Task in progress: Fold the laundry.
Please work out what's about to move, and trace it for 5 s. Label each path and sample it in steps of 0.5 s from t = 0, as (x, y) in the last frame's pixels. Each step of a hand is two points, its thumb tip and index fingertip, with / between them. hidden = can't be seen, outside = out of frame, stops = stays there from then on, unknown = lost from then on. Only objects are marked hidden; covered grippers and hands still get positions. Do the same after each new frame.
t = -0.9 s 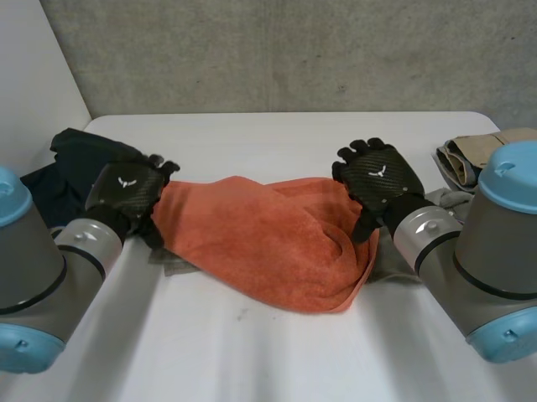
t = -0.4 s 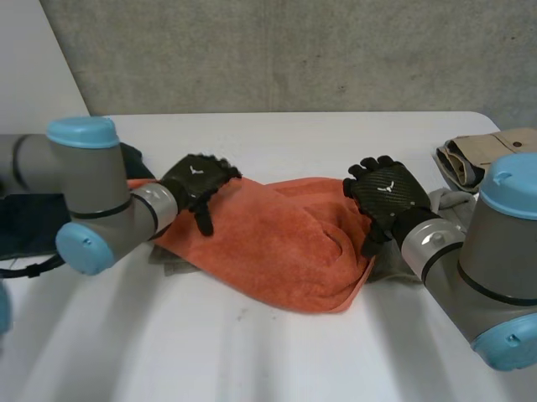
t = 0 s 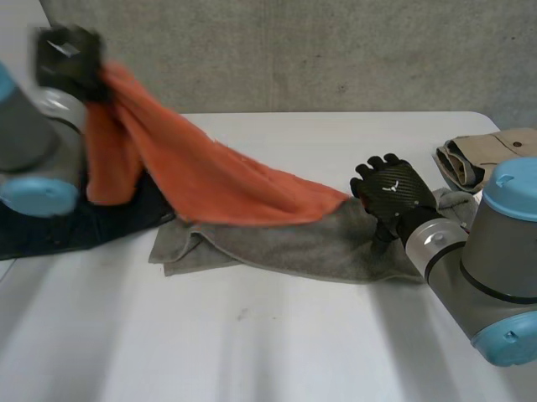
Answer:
orange towel: (182, 163) (105, 173) (101, 178) (97, 182) (96, 183) (96, 183) (96, 183) (96, 183) (97, 181) (101, 175) (101, 175)
gray towel: (312, 234) (312, 234) (314, 234) (316, 234) (316, 232) (308, 222) (323, 157) (326, 181) (291, 71) (297, 195) (294, 197)
left robot hand: (109, 98)/(104, 65) (57, 157)/(59, 79) (117, 183)/(124, 132) (178, 210)/(188, 186) (186, 201)/(197, 183) (182, 189)/(193, 173) (149, 99)/(162, 75) (178, 119)/(183, 99) (145, 87)/(154, 67) (174, 252)/(183, 235) (156, 257)/(164, 240)
right robot hand: (376, 252)/(355, 192) (368, 255)/(343, 195) (405, 273)/(375, 219) (442, 292)/(407, 243) (424, 298)/(395, 255) (422, 260)/(400, 233) (524, 86)/(511, 59) (478, 93)/(462, 70) (485, 63)/(474, 43) (453, 234)/(436, 214) (457, 231)/(441, 211)

